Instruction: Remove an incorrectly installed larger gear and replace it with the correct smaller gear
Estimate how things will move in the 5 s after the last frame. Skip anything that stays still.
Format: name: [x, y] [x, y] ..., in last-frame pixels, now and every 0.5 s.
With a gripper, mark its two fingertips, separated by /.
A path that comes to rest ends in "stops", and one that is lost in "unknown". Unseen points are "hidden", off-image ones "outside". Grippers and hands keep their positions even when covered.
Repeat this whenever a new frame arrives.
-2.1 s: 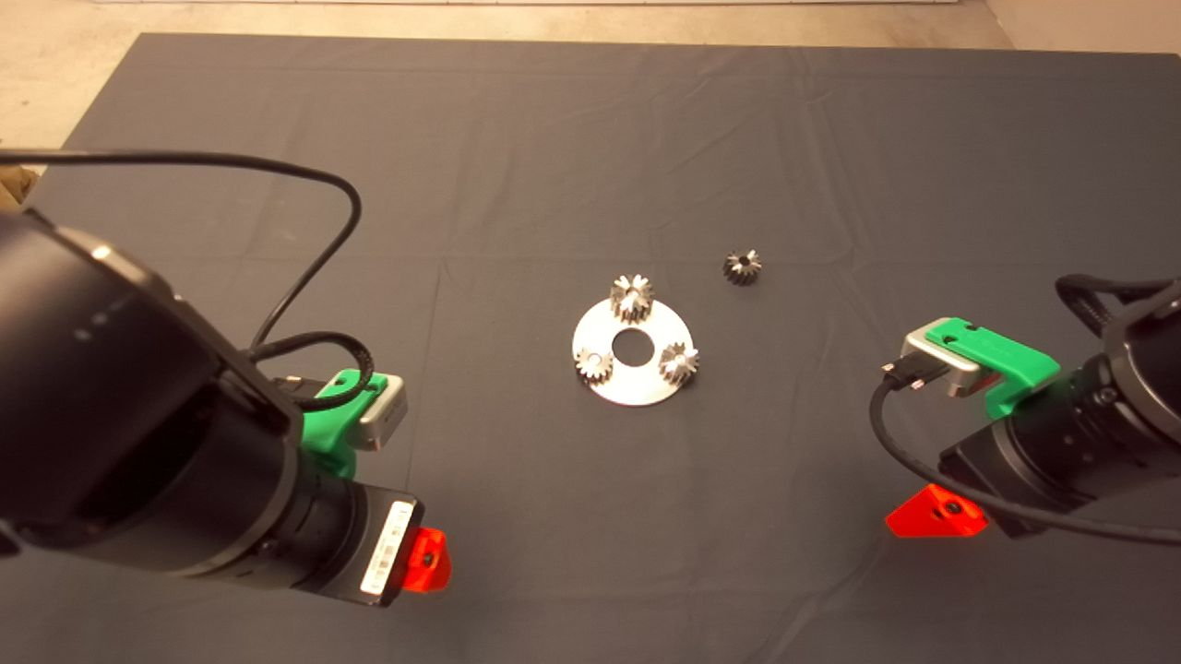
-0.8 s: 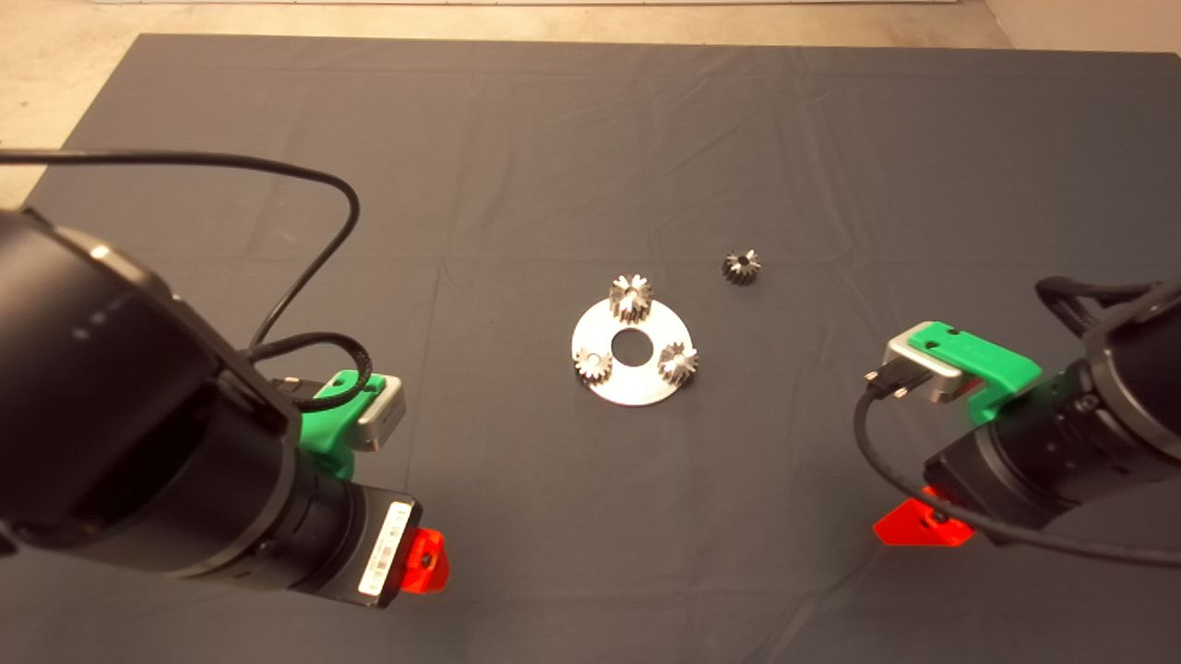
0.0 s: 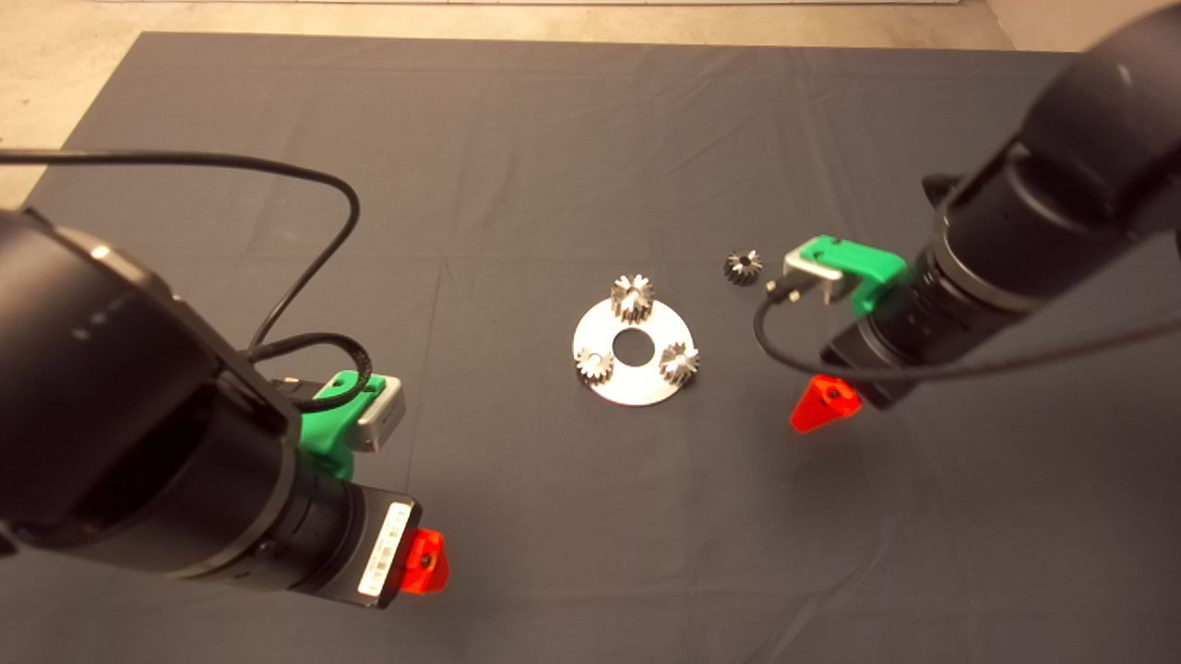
robot's right gripper: [809, 430]/[879, 373] [713, 366]/[778, 310] [640, 307]/[707, 258] [612, 317]/[675, 275] [609, 303]/[674, 265] [611, 314]/[674, 278] [614, 322]/[677, 288] [614, 318]/[676, 284] [608, 326]/[668, 291] [614, 321]/[670, 291] [617, 319]/[667, 291]

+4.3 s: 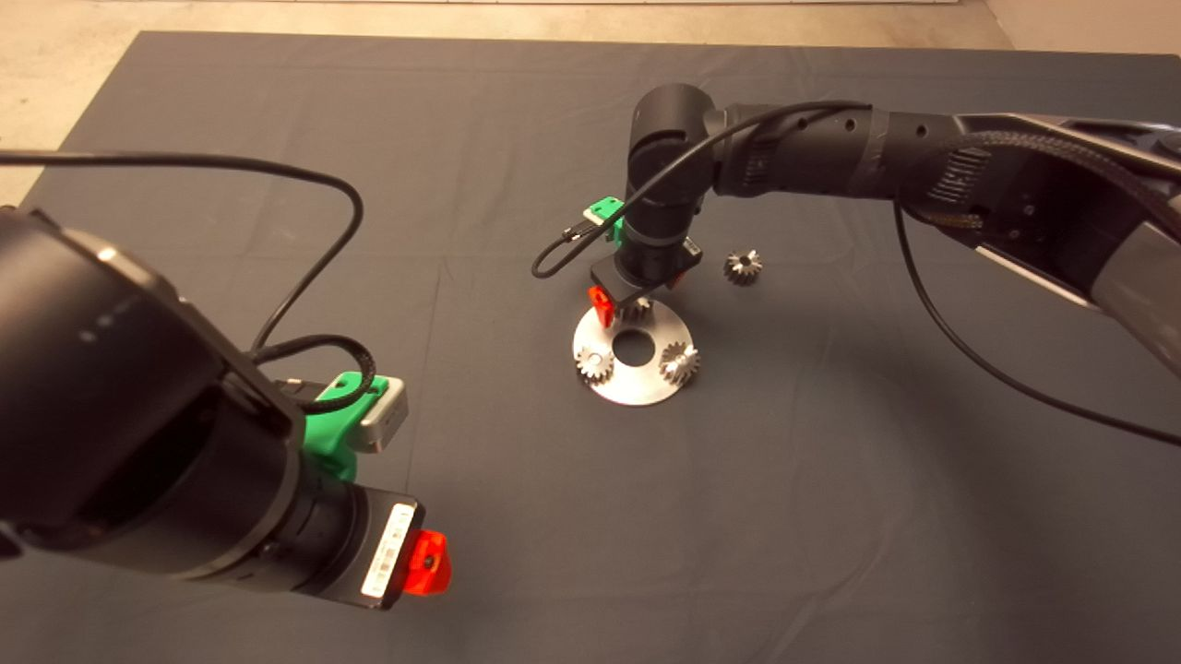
larger metal gear: [631, 299] [631, 299] [631, 299] [631, 299] [631, 299] [631, 299] [631, 299] [631, 299] [631, 297] [631, 287] [658, 270]
robot's right gripper: [609, 326]/[667, 293] [615, 320]/[669, 291] [611, 319]/[658, 293] [613, 316]/[654, 293] [616, 313]/[651, 294] [617, 312]/[649, 295] [618, 312]/[648, 296] [618, 313]/[648, 296] [617, 313]/[647, 297] [615, 301]/[645, 283] [626, 275]/[657, 257]

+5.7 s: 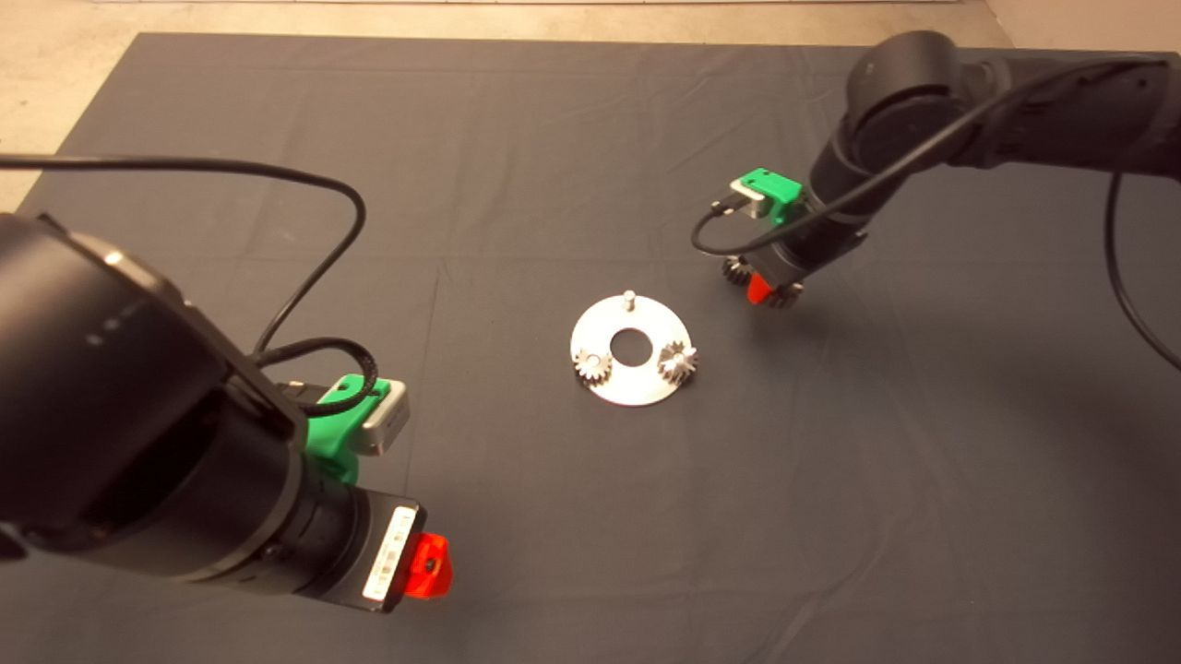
larger metal gear: [779, 286] [812, 312] [810, 330] [803, 358] [799, 368] [795, 376] [792, 389] stops
robot's right gripper: [752, 300]/[783, 283] [796, 328]/[826, 309] [794, 342]/[824, 322] [788, 372]/[818, 353] [785, 381]/[814, 362] [781, 384]/[810, 364] [778, 397]/[807, 378] [778, 397]/[807, 377] [777, 397]/[808, 375] [774, 395]/[811, 369] [773, 347]/[819, 317]

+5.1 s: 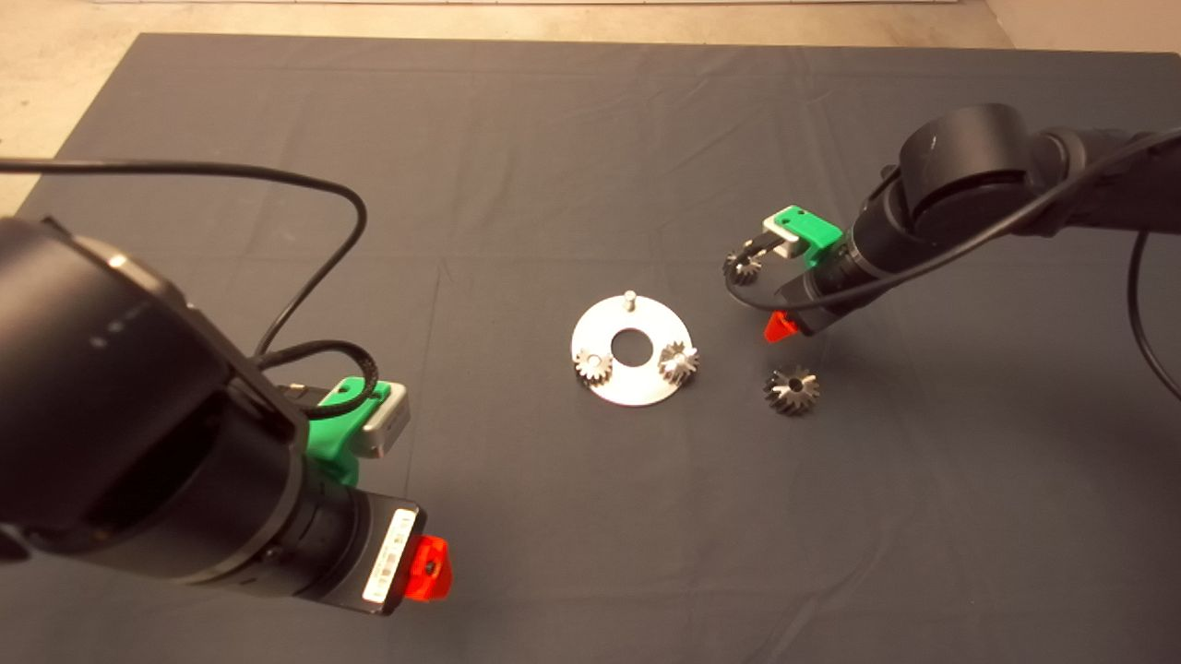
robot's right gripper: [775, 341]/[825, 312] [769, 323]/[828, 299] [768, 298]/[837, 277] [758, 291]/[828, 275] [739, 285]/[807, 274] [733, 279]/[799, 272] [716, 275]/[781, 268] [720, 274]/[781, 268] [724, 274]/[777, 268] [728, 283]/[773, 278] [731, 271]/[776, 266]

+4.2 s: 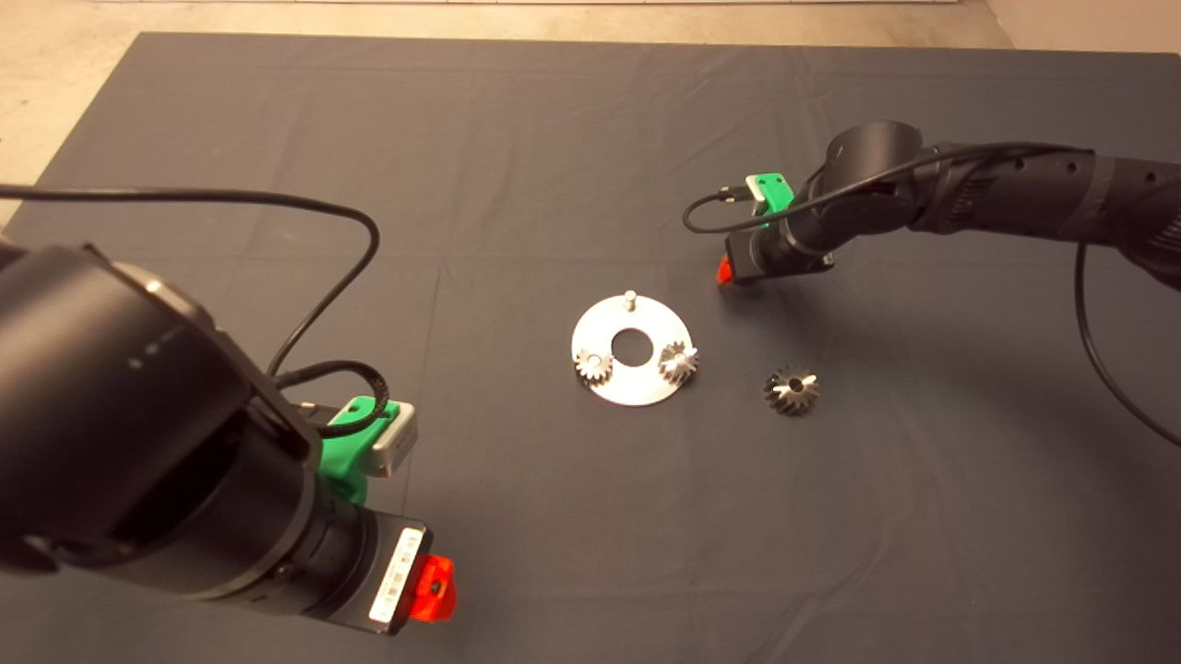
smaller metal gear: [742, 267] [742, 267] [742, 267] [745, 267] [747, 267] [749, 267] [749, 267] [749, 267] [749, 267] [738, 269] [717, 274]
robot's right gripper: [727, 280]/[775, 275] [728, 282]/[773, 277] [734, 268]/[776, 264] [736, 268]/[773, 264] [738, 267]/[773, 264] [740, 267]/[772, 264] [740, 269]/[769, 266] [740, 269]/[768, 267] [739, 269]/[766, 267] [731, 265]/[758, 260] [711, 270]/[740, 262]

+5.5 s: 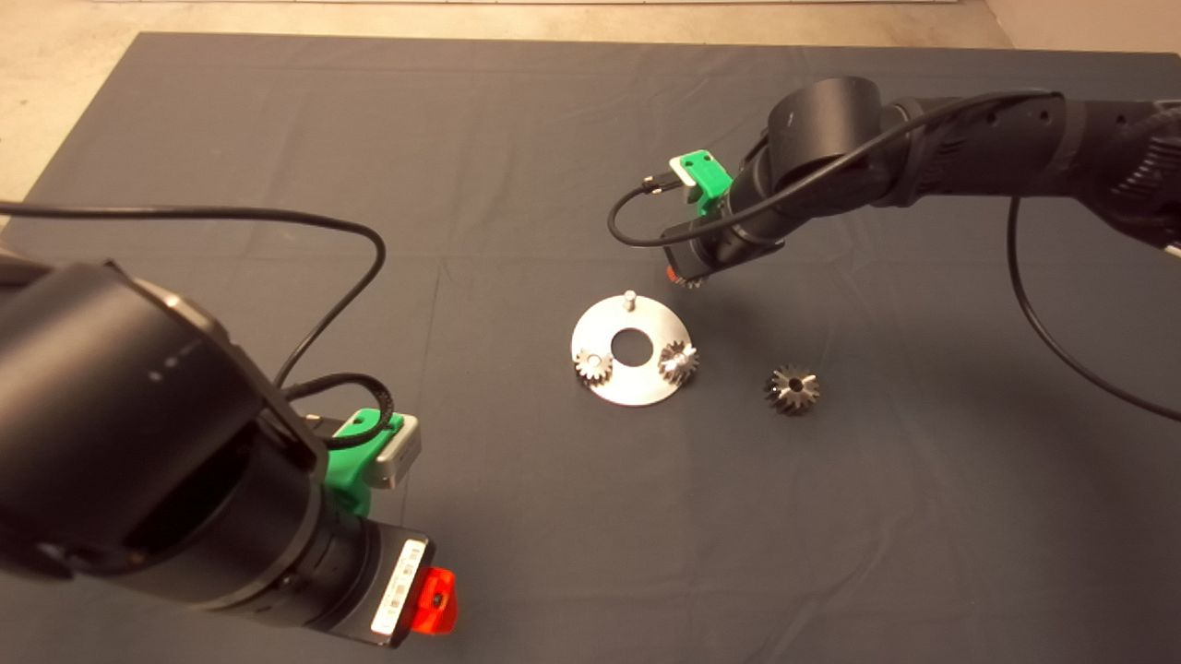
smaller metal gear: [688, 273] [670, 277] [653, 281] [638, 284] stops
robot's right gripper: [678, 277]/[706, 268] [643, 278]/[671, 269] [636, 286]/[664, 276] [620, 290]/[648, 280] stops

